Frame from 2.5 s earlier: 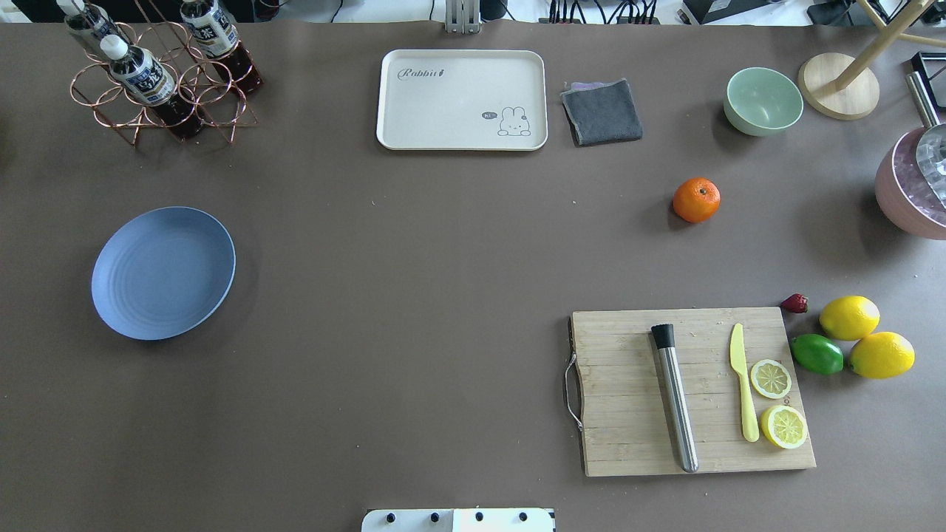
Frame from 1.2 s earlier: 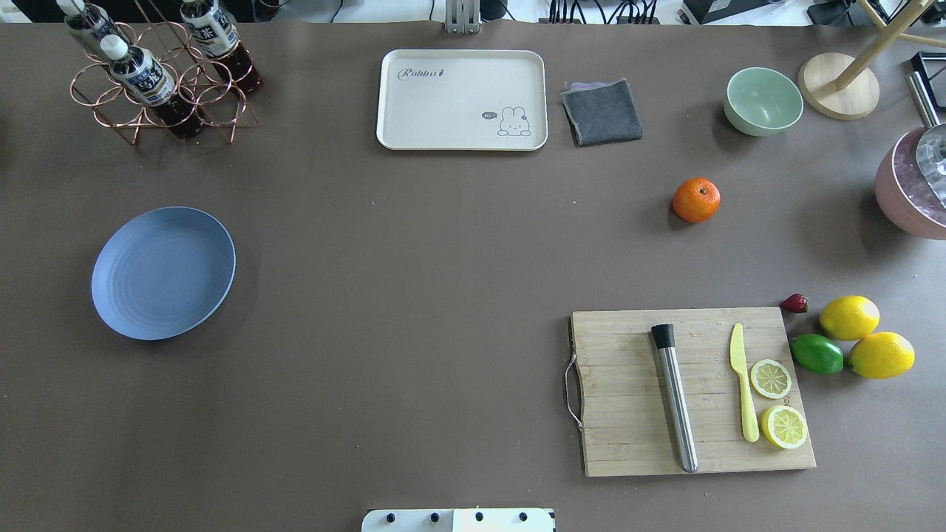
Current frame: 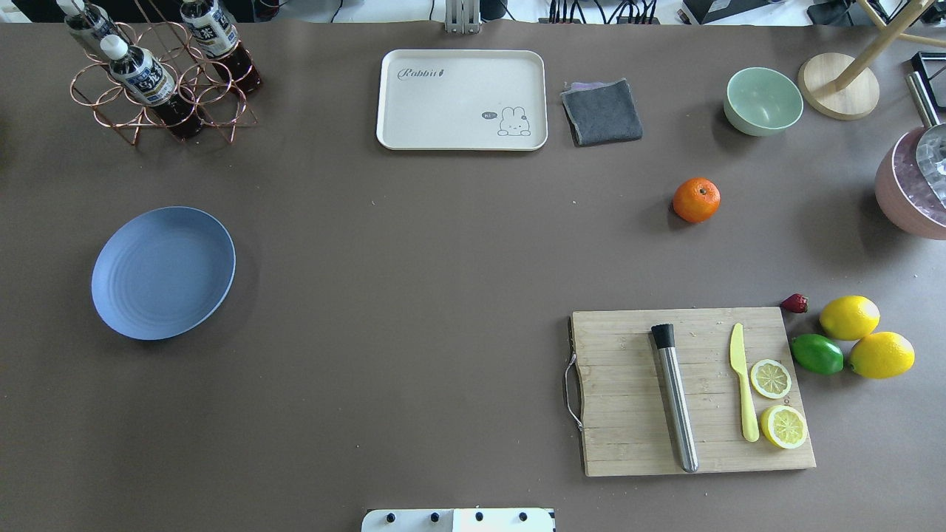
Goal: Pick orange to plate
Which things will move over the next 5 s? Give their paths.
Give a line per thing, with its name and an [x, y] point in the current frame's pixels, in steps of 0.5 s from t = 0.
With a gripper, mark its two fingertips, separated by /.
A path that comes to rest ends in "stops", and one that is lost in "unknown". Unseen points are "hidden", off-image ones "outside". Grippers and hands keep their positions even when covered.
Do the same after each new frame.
blue plate: [163, 272] [163, 272] [163, 272] [163, 272] [167, 273] [189, 265] [247, 239] [345, 242] [443, 246] [470, 249] [466, 251]
robot's left gripper: outside outside [18, 241]/[64, 238] [64, 251]/[106, 247] [90, 251]/[129, 249] [130, 262]/[140, 261] [184, 233]/[185, 233] [328, 235]/[330, 234] [402, 254]/[404, 253] [394, 254]/[397, 253] [321, 219]/[366, 211]
robot's right gripper: outside outside [872, 214]/[933, 213] [860, 216]/[920, 214] [859, 216]/[919, 214] [859, 217]/[919, 215] [858, 217]/[918, 215] [858, 217]/[918, 215] [858, 217]/[918, 215] [857, 217]/[916, 215] [826, 199]/[884, 196]

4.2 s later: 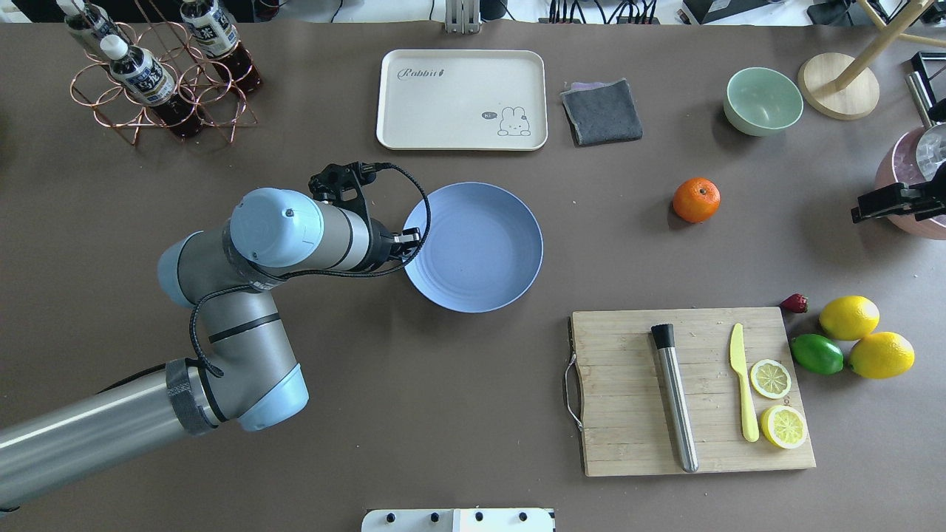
orange: [696, 199] [696, 199] [696, 199] [696, 199] [696, 199] [696, 199] [696, 199] [696, 199] [682, 196] [621, 185] [514, 213]
robot's left gripper: [402, 255]/[404, 254] [379, 253]/[401, 250] [274, 201]/[323, 193] [49, 156]/[98, 156] outside outside outside outside stops
robot's right gripper: [857, 217]/[918, 215] [855, 217]/[915, 214] [800, 192]/[858, 191] [695, 184]/[751, 187] [669, 189]/[722, 190] [674, 197]/[726, 195] [673, 204]/[724, 201] [670, 211]/[718, 207] [664, 201]/[704, 199] [596, 187]/[639, 190] [483, 212]/[525, 222]

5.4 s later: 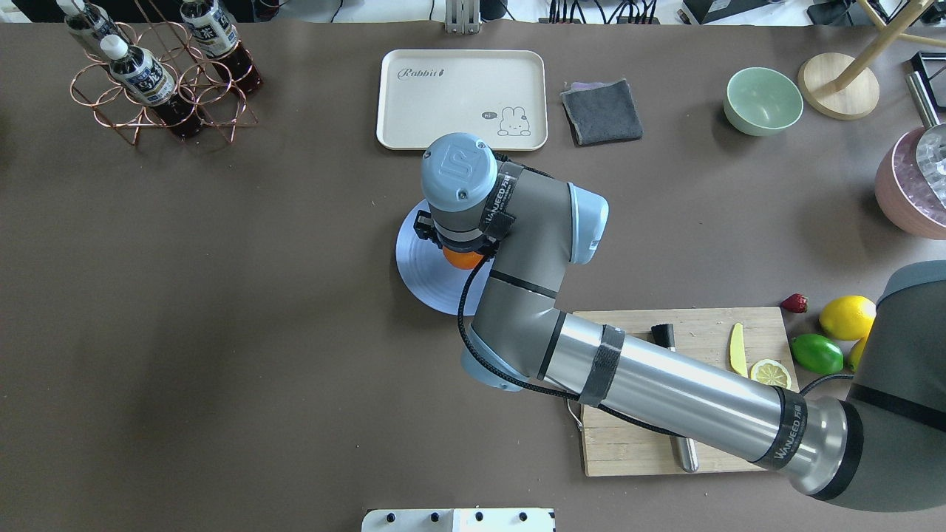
robot's right gripper: [445, 243]/[486, 254] [435, 243]/[486, 255] [448, 194]/[504, 206] [575, 151]/[636, 154] [758, 141]/[821, 133] outside outside outside stops

